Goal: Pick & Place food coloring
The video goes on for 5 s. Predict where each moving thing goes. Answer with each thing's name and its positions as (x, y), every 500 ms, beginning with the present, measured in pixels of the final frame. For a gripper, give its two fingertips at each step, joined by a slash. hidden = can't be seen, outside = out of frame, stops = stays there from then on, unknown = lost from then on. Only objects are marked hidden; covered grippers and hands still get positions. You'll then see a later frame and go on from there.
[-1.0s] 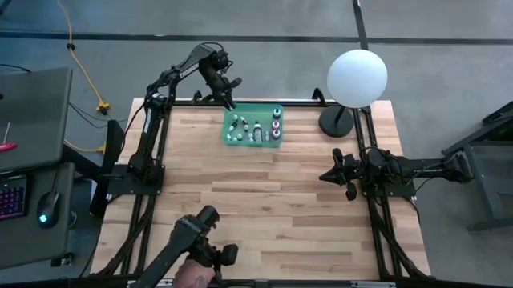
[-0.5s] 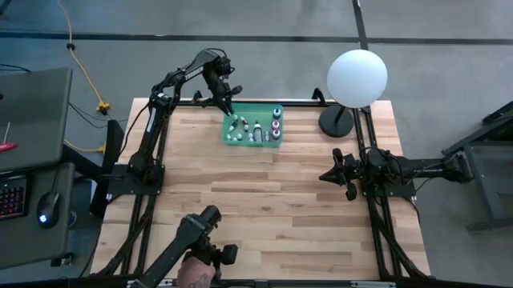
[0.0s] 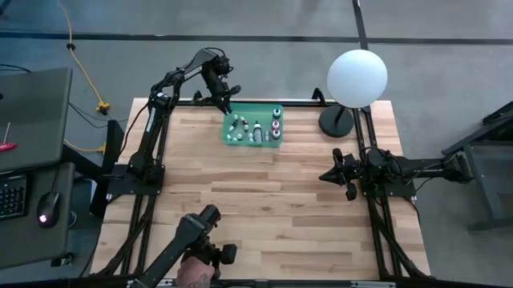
robot's left gripper: (227, 115)/(228, 115) (225, 116)/(229, 115) (224, 115)/(230, 113) (230, 95)/(235, 94) (245, 71)/(248, 75) (216, 79)/(219, 85) (199, 106)/(201, 113) (208, 134)/(208, 140) (200, 141)/(200, 146) (198, 148)/(197, 154) (200, 151)/(199, 156)

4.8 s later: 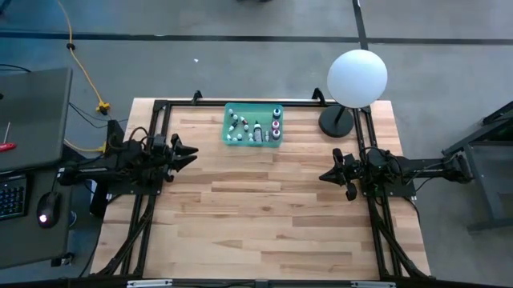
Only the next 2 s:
robot's left gripper: (199, 149)/(198, 155) (200, 150)/(200, 157) (202, 150)/(202, 157) (205, 160)/(205, 166) (205, 160)/(205, 166)

